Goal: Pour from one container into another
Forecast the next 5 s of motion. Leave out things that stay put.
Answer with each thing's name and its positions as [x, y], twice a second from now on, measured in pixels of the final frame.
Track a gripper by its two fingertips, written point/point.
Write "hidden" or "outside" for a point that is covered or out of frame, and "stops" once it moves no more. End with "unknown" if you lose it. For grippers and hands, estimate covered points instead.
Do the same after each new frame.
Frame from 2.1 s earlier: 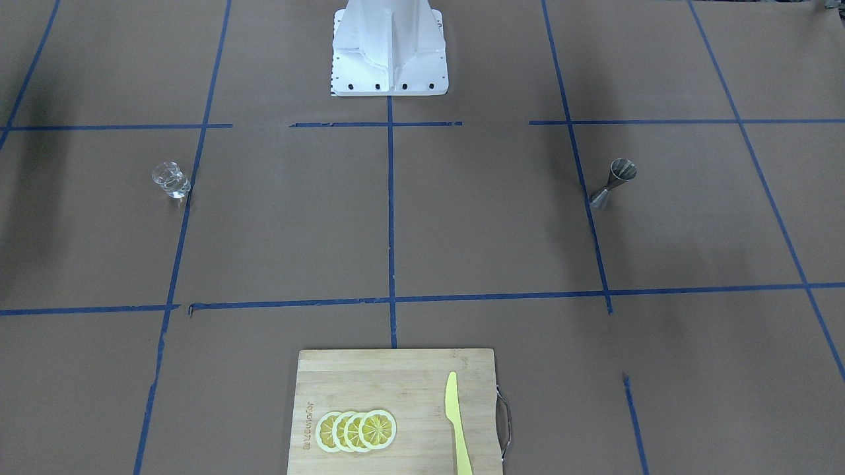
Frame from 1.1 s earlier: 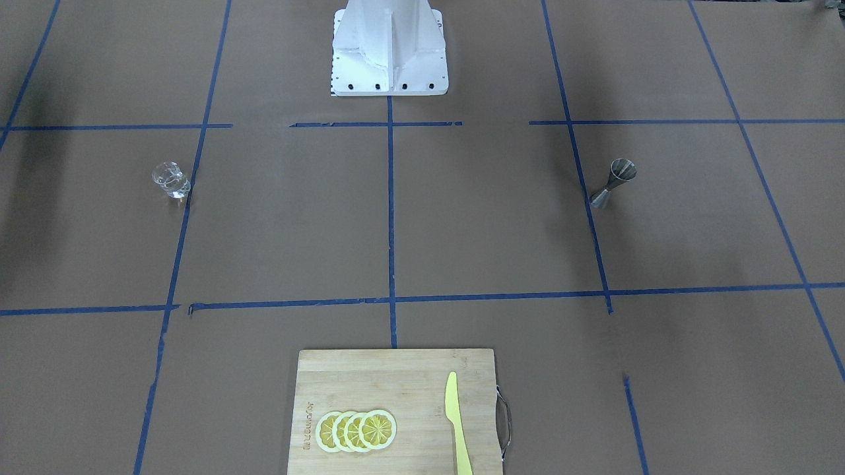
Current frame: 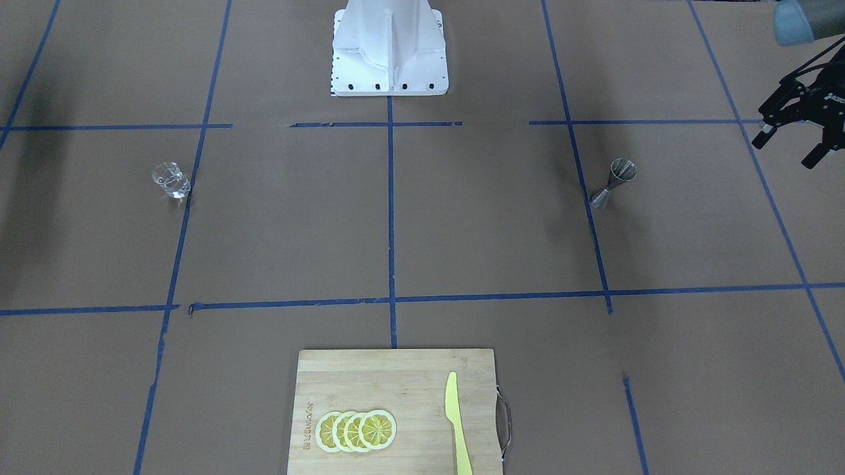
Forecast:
robot's left gripper: [789, 171]/[743, 153] [727, 162]/[683, 146] [686, 150]/[645, 138] [658, 145]/[623, 137] [661, 153]/[620, 146] [650, 166]/[608, 161] [639, 176]/[596, 172] [632, 182]/[591, 179] [621, 190]/[583, 187] [619, 193]/[586, 190] [621, 195]/[592, 193]

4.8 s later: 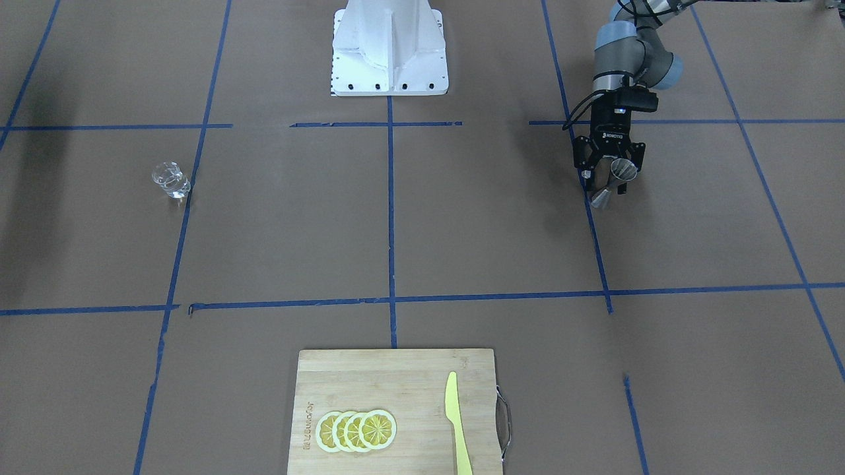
steel double-cone jigger: [613, 183] [613, 183] [614, 183] [606, 180] [595, 177] [582, 173] [510, 170] [459, 171] [408, 173] stops
robot's left gripper: [620, 195]/[590, 192] [622, 196]/[593, 193] [619, 197]/[599, 195] [615, 197]/[606, 197] [614, 194]/[603, 193] [549, 188]/[538, 185] [484, 183]/[474, 178] [425, 188]/[416, 182] [404, 194]/[395, 187] stops
robot's right gripper: outside outside outside outside outside outside outside [8, 179]/outside [116, 170]/[71, 190] [159, 149]/[116, 162] [173, 145]/[126, 153]

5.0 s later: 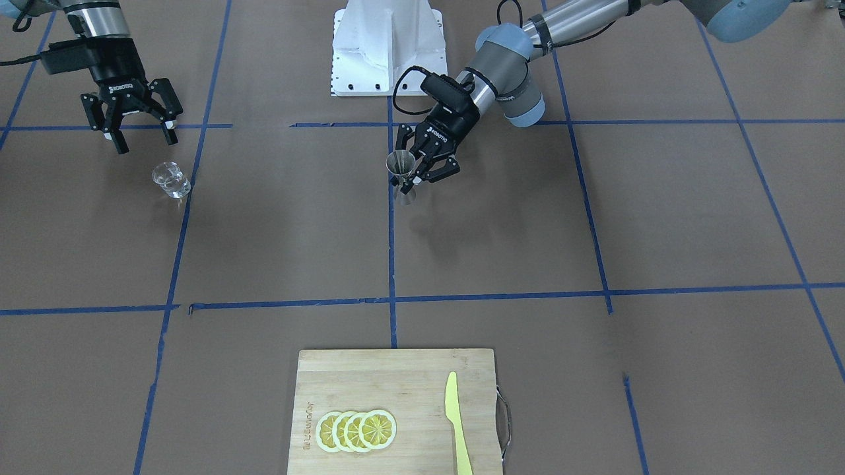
robot's right gripper: [171, 147]/[125, 155] [186, 138]/[136, 144] [192, 151]/[144, 155] [201, 158]/[157, 162] [198, 162]/[153, 166] [191, 173]/[146, 175] [193, 185]/[149, 185] [192, 188]/[148, 189] [195, 189]/[151, 190] stops

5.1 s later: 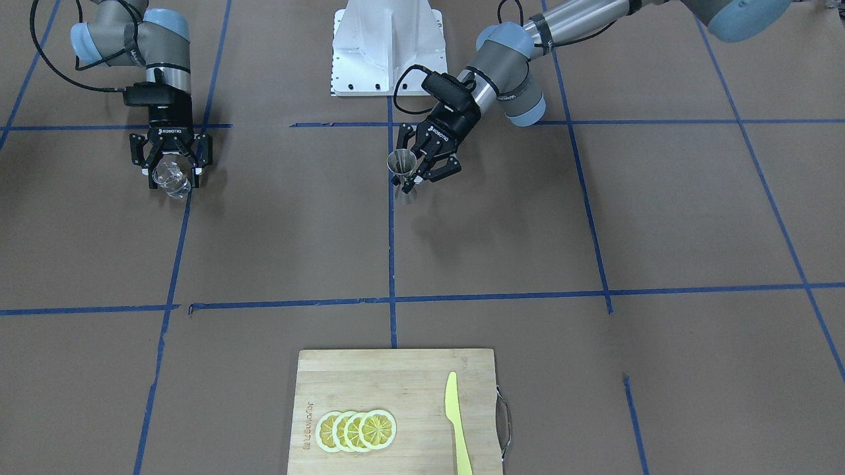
clear glass cup: [172, 181] [173, 180] [174, 180] [201, 170] [234, 159] [265, 149] [290, 146] [315, 143] [334, 140] [338, 137] [345, 133]
steel double-cone jigger: [404, 174] [403, 173] [403, 172] [402, 171] [402, 171] [400, 170] [396, 167] [392, 165] stops
robot's left gripper: [403, 194]/[394, 187] [403, 193]/[394, 186] [402, 192]/[394, 186] [402, 192]/[394, 185] [400, 190]/[392, 183] [400, 191]/[392, 184] [394, 185]/[387, 178] [390, 182]/[383, 174] stops
robot's right gripper: [194, 192]/[155, 192] [189, 194]/[158, 195] [187, 195]/[162, 195] [196, 186]/[171, 188] [234, 172]/[207, 176] [289, 160]/[260, 166] [318, 149]/[288, 156] [339, 149]/[308, 155] [353, 156]/[322, 161] [354, 151]/[323, 154] [361, 147]/[331, 149]

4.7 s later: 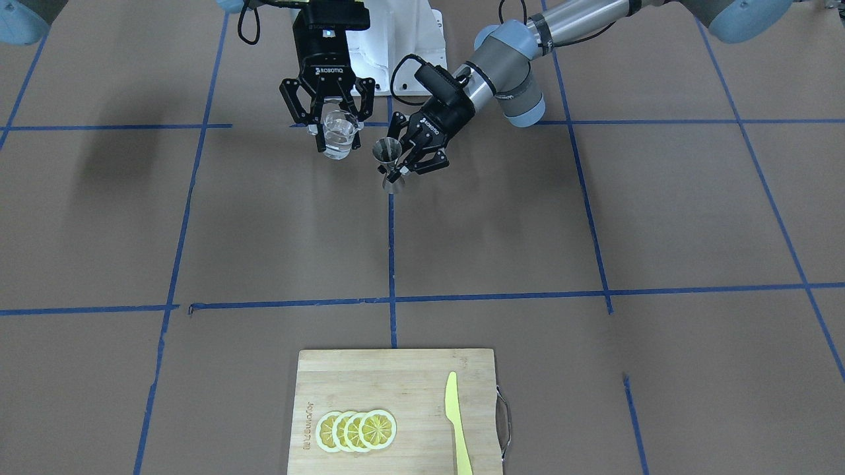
clear glass cup: [339, 136] [348, 131] [357, 127] [358, 126] [360, 126] [360, 125] [360, 126] [360, 127] [359, 128] stops
robot's right gripper: [356, 150]/[325, 152] [367, 145]/[338, 146] [373, 142]/[344, 142] [371, 143]/[344, 143] [370, 143]/[345, 142] [372, 142]/[349, 141] [374, 142]/[352, 139] [372, 142]/[352, 139] [368, 144]/[349, 140] [364, 145]/[347, 141] [358, 147]/[344, 142]

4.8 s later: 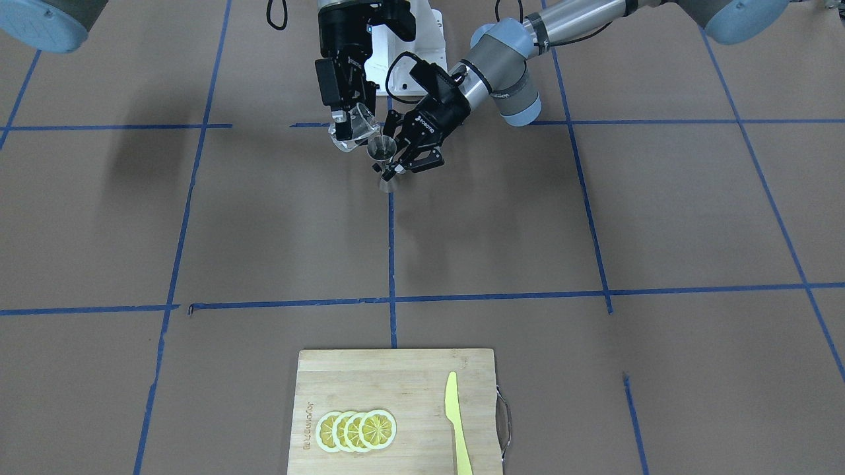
clear glass cup: [354, 129] [352, 129] [349, 129] [347, 129] [347, 129] [350, 127] [353, 123] [355, 118] [308, 128] [279, 135] [260, 140]
steel double-cone jigger: [384, 162] [384, 162] [384, 162] [384, 162] [385, 162] [385, 162] [385, 162] [385, 162] [410, 155] [481, 155] [569, 157]
robot's left gripper: [383, 180]/[375, 173] [382, 180]/[375, 173] [383, 180]/[375, 173] [383, 180]/[376, 173] [384, 180]/[377, 173] [384, 180]/[377, 173] [384, 180]/[376, 172] [384, 178]/[377, 171] [400, 177]/[392, 169] [461, 175]/[451, 169] [558, 178]/[548, 173]
robot's right gripper: [361, 147]/[345, 142] [354, 148]/[340, 142] [353, 148]/[341, 141] [353, 147]/[342, 140] [353, 147]/[343, 140] [358, 144]/[345, 137] [368, 139]/[349, 134] [358, 136]/[331, 133] [326, 144]/[294, 145] [277, 154]/[244, 157] [257, 160]/[225, 165]

